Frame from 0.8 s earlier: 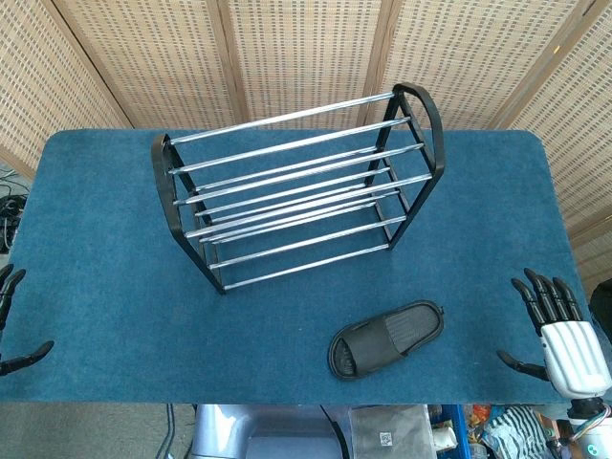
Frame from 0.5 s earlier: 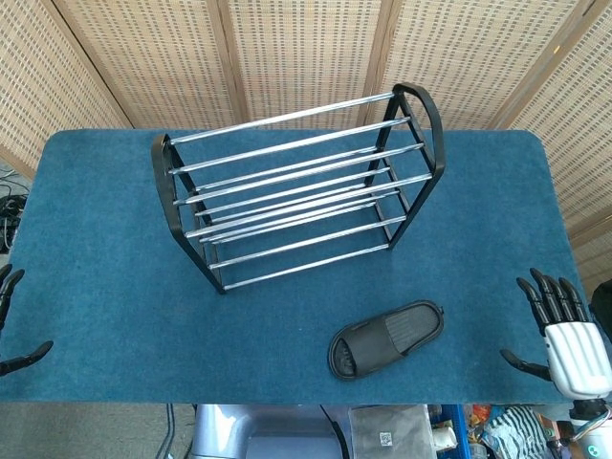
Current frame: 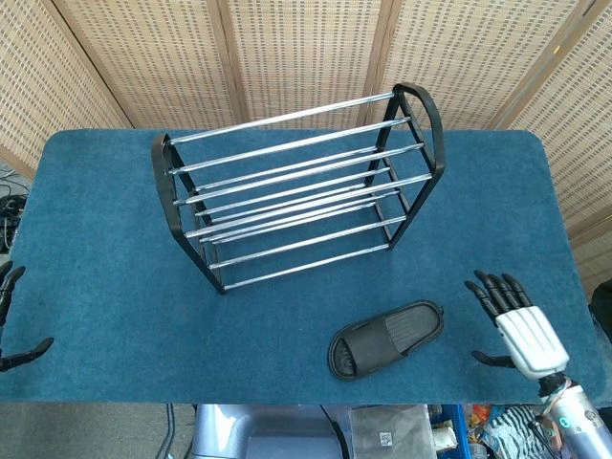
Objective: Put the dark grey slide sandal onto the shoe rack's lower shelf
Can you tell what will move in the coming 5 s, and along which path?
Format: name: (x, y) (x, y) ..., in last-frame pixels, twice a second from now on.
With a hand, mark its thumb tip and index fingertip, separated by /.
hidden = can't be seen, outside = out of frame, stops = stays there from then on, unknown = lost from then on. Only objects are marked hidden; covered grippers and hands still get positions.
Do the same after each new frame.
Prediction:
dark grey slide sandal: (385, 339) (385, 339) (385, 339) (385, 339) (388, 342) (380, 331) (371, 302) (347, 287) (332, 264) (329, 241) (342, 228)
left robot hand: (54, 339)/(25, 267) (58, 333)/(32, 262) (62, 329)/(38, 259) (61, 328)/(37, 258) (62, 328)/(37, 258) (62, 329)/(37, 259) (60, 331)/(36, 260) (58, 331)/(34, 259) (57, 330)/(31, 259) (54, 328)/(27, 256) (52, 327)/(25, 256)
right robot hand: (471, 353)/(465, 282) (443, 358)/(404, 305) (432, 352)/(388, 307) (434, 348)/(391, 304) (431, 347)/(399, 309) (424, 346)/(398, 303) (411, 329)/(394, 279) (383, 322)/(376, 272) (364, 306)/(366, 258) (354, 289)/(366, 244) (355, 280)/(374, 235)

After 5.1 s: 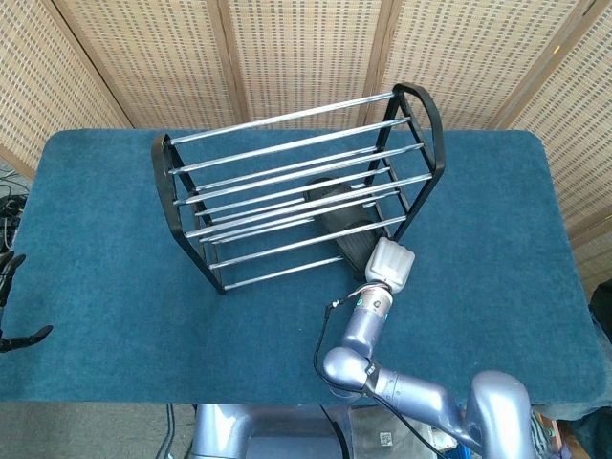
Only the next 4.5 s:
dark grey slide sandal: (345, 225) (349, 217) (343, 211) (334, 222) (326, 226) (319, 231) stops
right robot hand: (356, 277)/(376, 232) (353, 270)/(376, 230) (345, 263)/(373, 226) (339, 264)/(371, 228) (335, 267)/(366, 230) (323, 273)/(358, 234) (329, 278)/(362, 233) (348, 290)/(374, 236) (370, 319)/(374, 256) (419, 319)/(407, 256)

